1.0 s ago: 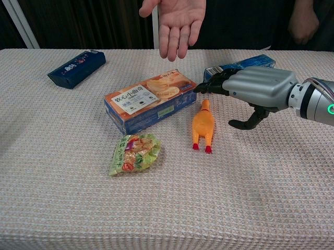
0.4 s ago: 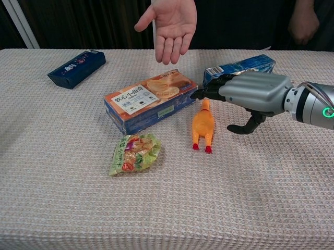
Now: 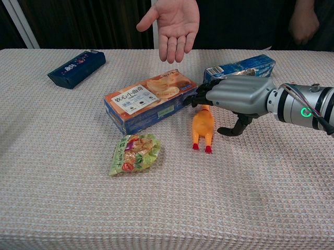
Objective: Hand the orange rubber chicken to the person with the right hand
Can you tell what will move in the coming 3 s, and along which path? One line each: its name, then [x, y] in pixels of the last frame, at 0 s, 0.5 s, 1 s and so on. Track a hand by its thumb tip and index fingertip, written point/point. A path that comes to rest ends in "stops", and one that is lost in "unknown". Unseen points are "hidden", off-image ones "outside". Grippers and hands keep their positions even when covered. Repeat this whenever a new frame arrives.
orange rubber chicken: [204, 122] [207, 124] [232, 48] [195, 17] [177, 14] [173, 21] [175, 20]
silver five-fingered robot hand: [218, 130]/[184, 103] [216, 128]/[199, 118] [235, 67]/[212, 51] [201, 31]/[186, 17] [188, 23]/[179, 2] [188, 24]/[187, 0] outside
human hand on the left: [139, 29]/[163, 60] [137, 29]/[161, 60] [144, 36]/[169, 66] [146, 35]/[176, 57] [143, 33]/[174, 47] [144, 30]/[175, 43] [145, 30]/[180, 44]

